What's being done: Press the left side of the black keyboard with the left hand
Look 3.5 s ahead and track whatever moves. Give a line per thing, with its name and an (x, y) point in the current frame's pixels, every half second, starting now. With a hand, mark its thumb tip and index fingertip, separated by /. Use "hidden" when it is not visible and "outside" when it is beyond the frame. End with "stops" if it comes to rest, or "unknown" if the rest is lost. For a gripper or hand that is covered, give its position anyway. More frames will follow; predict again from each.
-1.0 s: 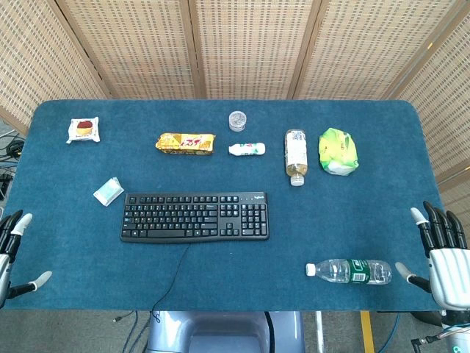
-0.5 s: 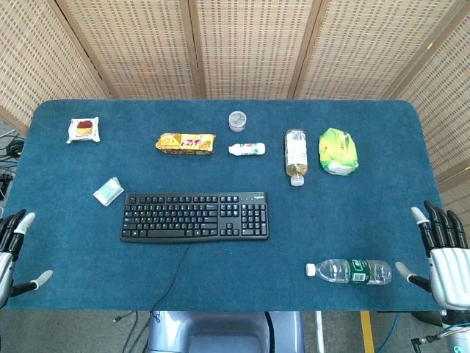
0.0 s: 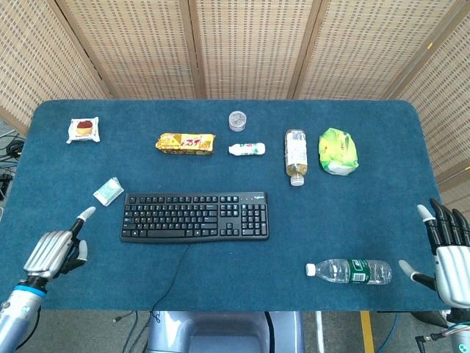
left hand: (83, 242)/(94, 209) (119, 234)/(131, 207) (141, 231)/(151, 207) (140, 230)/(150, 207) (138, 230)/(147, 207) (137, 230)/(146, 207) (137, 229)/(146, 206) (121, 224)/(118, 181)

